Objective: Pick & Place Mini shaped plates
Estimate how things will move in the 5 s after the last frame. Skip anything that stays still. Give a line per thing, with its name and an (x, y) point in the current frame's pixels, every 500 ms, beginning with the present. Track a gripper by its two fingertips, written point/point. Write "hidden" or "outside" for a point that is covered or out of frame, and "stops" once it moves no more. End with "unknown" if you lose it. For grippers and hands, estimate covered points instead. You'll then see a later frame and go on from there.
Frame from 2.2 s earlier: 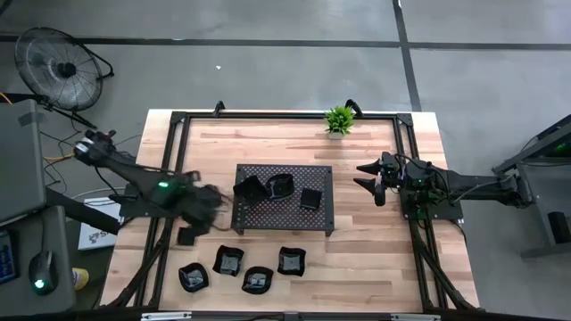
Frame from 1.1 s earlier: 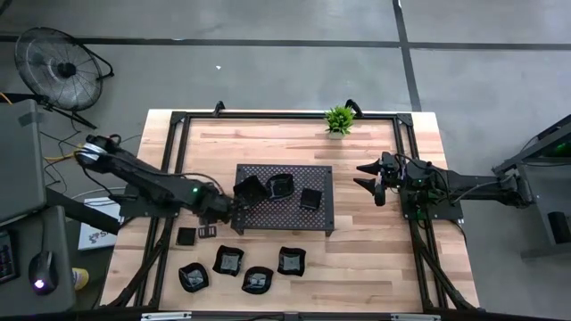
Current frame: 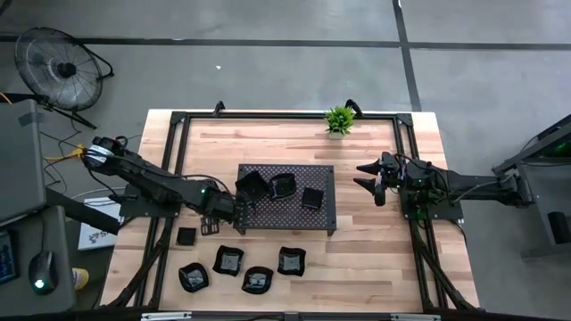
black leaf-shaped dish: (206, 197) (206, 197) (206, 197) (206, 197) (206, 196) (207, 193) (210, 186) (216, 175) (243, 173) (264, 179) (282, 186)
robot's left gripper: (213, 203)/(214, 215) (207, 194)/(208, 205) (205, 195)/(206, 206) (206, 200)/(206, 206) (206, 200)/(206, 201) (206, 199)/(206, 199) (205, 190)/(205, 190) (213, 183)/(213, 183) (234, 179)/(234, 179) (266, 187)/(266, 187) (272, 184)/(272, 184)

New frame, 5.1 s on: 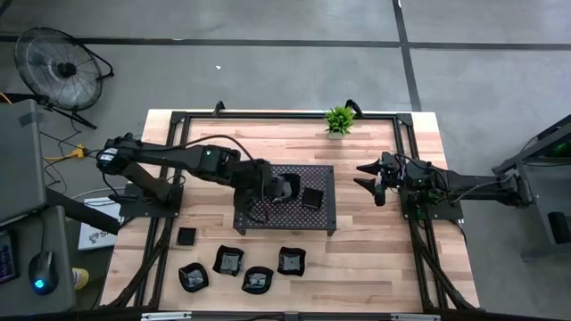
robot's left gripper: (273, 183)/(273, 183) (275, 177)/(275, 177) (279, 170)/(279, 170) (276, 171)/(276, 171) (276, 174)/(276, 174) (277, 175)/(277, 174) (280, 172)/(275, 169) (287, 162)/(281, 161) (254, 162)/(249, 167) (215, 180)/(215, 188) (190, 205)/(192, 212)

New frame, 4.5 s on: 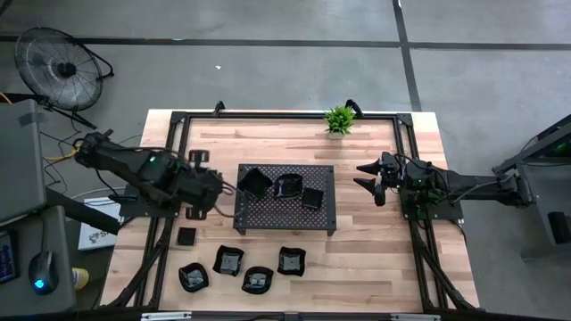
small flat black square plate: (186, 236) hidden hidden hidden hidden hidden hidden hidden hidden (202, 217) (221, 205)
robot's left gripper: (215, 180)/(215, 188) (190, 205)/(192, 212) (195, 228)/(198, 233) (190, 231)/(194, 235) (186, 235)/(196, 244) (190, 236)/(200, 244) (193, 239)/(199, 244) (194, 242)/(196, 243) (194, 243)/(194, 244) (191, 230)/(191, 231) (215, 211)/(215, 211)

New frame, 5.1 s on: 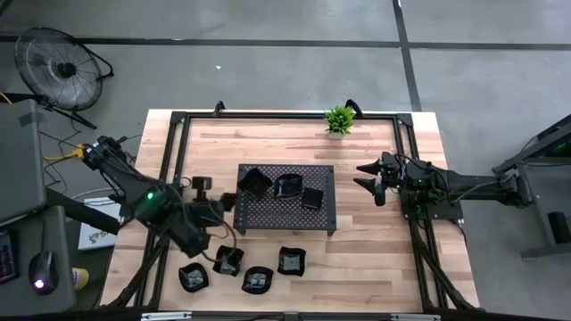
small flat black square plate: (226, 202) (274, 195) (301, 196) (307, 186) (309, 190) (311, 194) stops
robot's left gripper: (222, 209)/(222, 209) (267, 198)/(267, 198) (292, 193)/(291, 193) (298, 184)/(298, 184) (301, 179)/(301, 179) (307, 190)/(307, 190) (305, 189)/(305, 189) (307, 190)/(307, 189) (309, 190)/(305, 189) (309, 185)/(303, 184) (301, 185)/(295, 187)

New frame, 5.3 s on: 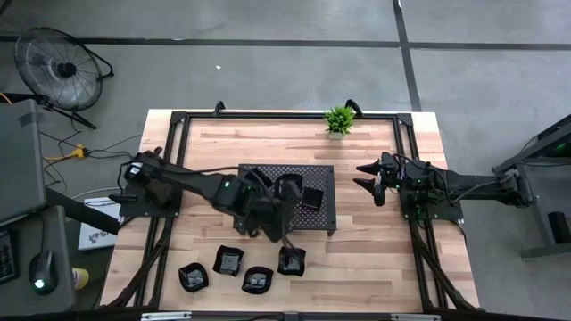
robot's left gripper: (293, 208)/(288, 212) (286, 235)/(284, 242) (284, 261)/(281, 268) (284, 278)/(281, 285) (291, 283)/(289, 291) (291, 273)/(288, 286) (293, 269)/(290, 283) (292, 266)/(290, 280) (290, 263)/(288, 275) (288, 270)/(287, 275) (287, 274)/(287, 274)

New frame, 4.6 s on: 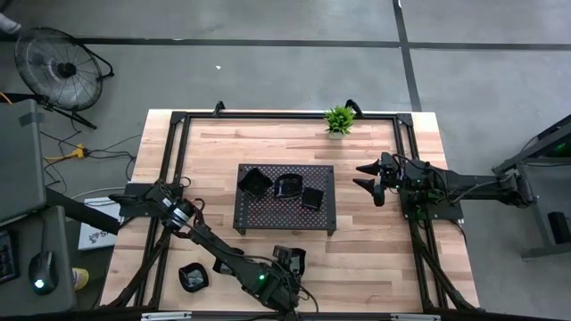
black wavy square dish: (292, 262) (294, 264) (301, 269) (306, 280) (305, 288) (292, 271) (278, 255) (270, 236) (281, 208) (287, 181) (286, 164)
robot's left gripper: (288, 270)/(287, 274) (287, 274)/(287, 274) (295, 279)/(295, 279) (298, 290)/(298, 290) (297, 299)/(297, 299) (280, 287)/(280, 287) (261, 264)/(261, 264) (257, 248)/(257, 248) (269, 223)/(269, 223) (277, 181)/(277, 181) (273, 168)/(273, 168)

